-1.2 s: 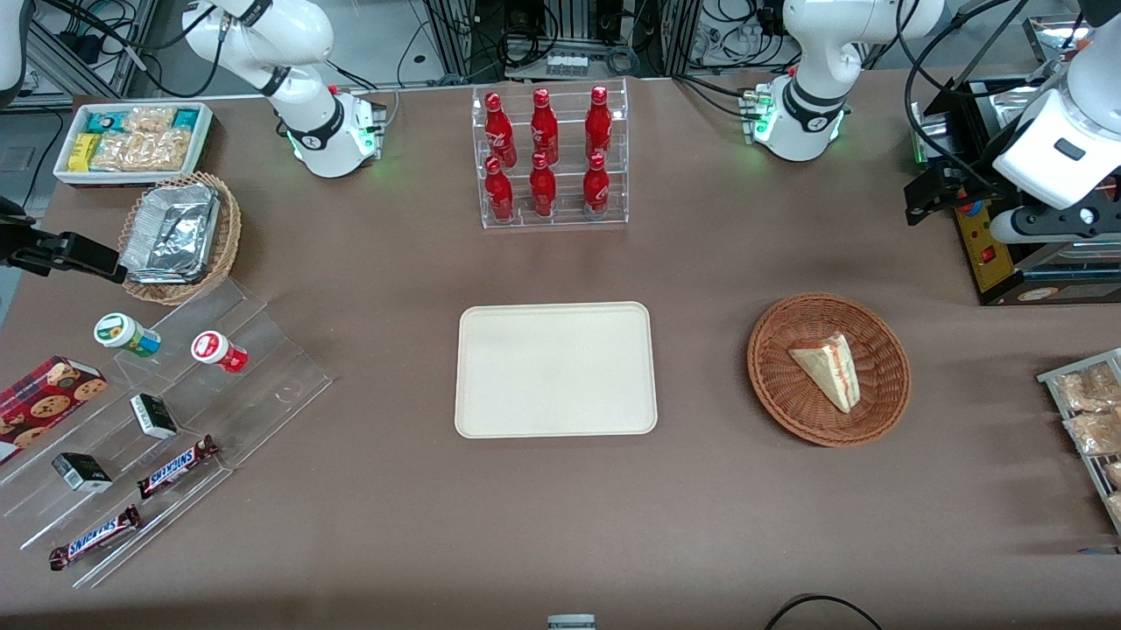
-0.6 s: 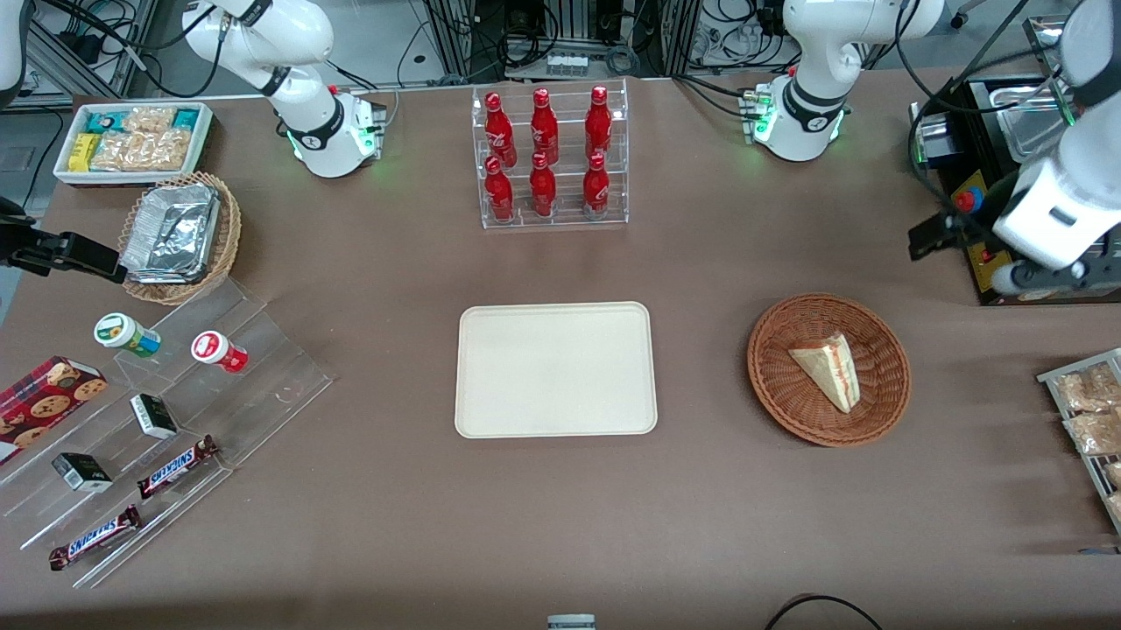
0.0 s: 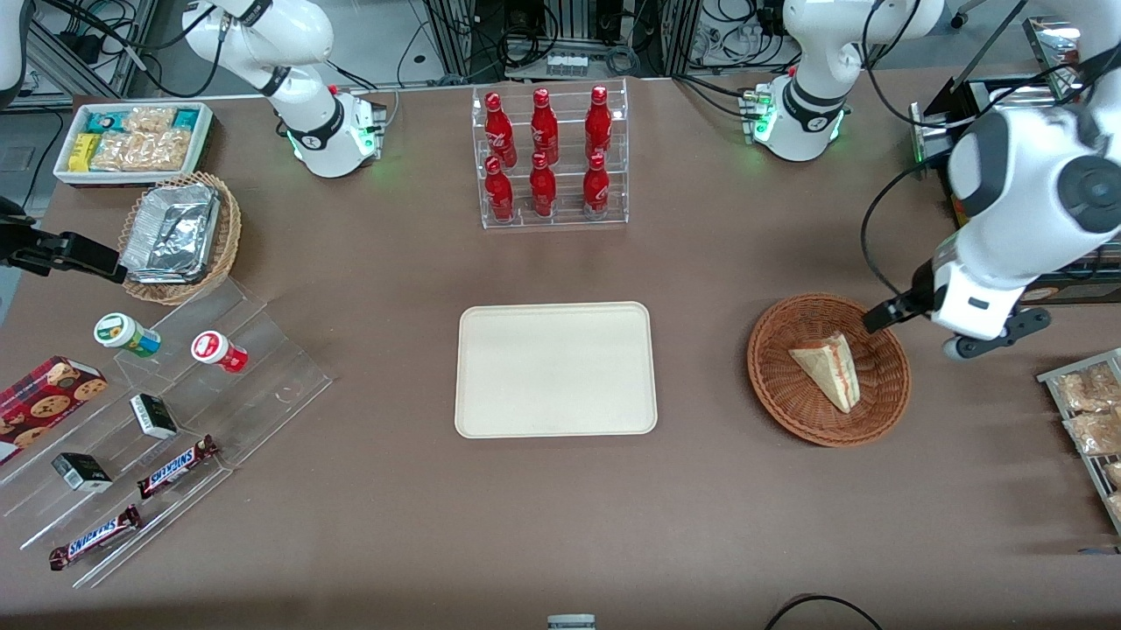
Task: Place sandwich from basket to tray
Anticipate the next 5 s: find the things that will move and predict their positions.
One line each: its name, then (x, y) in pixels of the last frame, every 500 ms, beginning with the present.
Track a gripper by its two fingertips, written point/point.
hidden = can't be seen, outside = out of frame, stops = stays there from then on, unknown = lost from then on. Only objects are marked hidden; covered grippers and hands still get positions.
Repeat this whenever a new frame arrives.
triangular sandwich: (829, 369) (829, 369) (830, 368) (831, 366) (832, 364) (781, 354) (684, 349) (614, 366) (589, 376) stops
gripper: (869, 329)/(918, 308) (835, 350)/(874, 325) (820, 364)/(857, 339) (817, 366)/(838, 349) (826, 352)/(836, 344) (780, 331)/(788, 327) (681, 316)/(689, 315) (613, 342)/(621, 341) (587, 354)/(595, 354) (583, 353)/(591, 353) (564, 353)/(603, 354)

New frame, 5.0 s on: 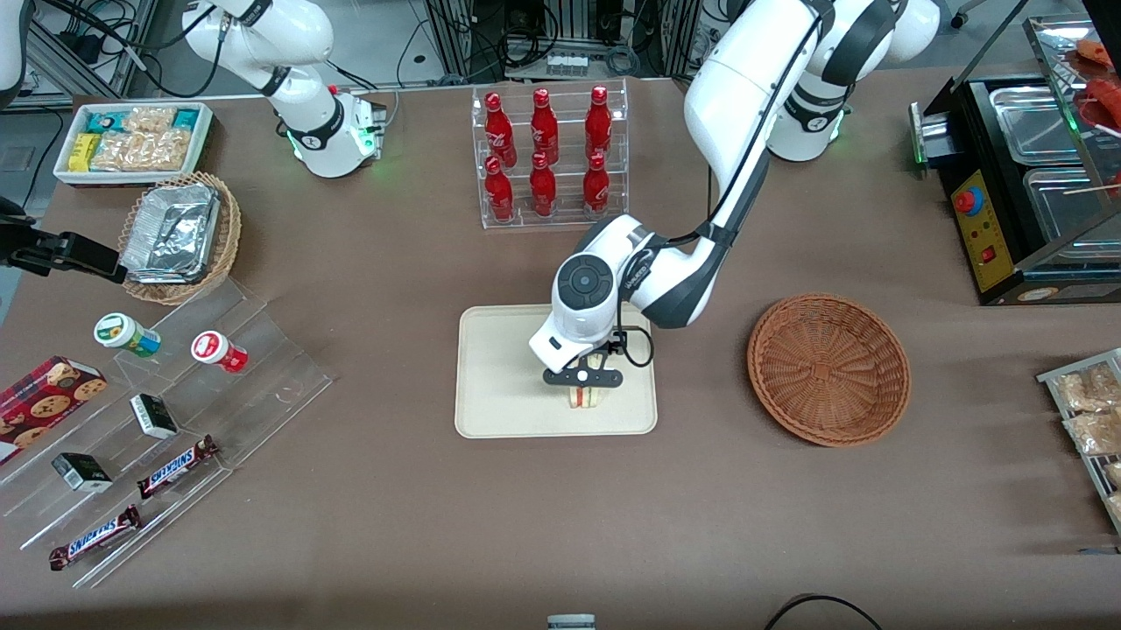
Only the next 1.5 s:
gripper: (565, 353)/(603, 354) (594, 364)/(645, 361) (720, 378)/(776, 376) (820, 352)/(882, 352)

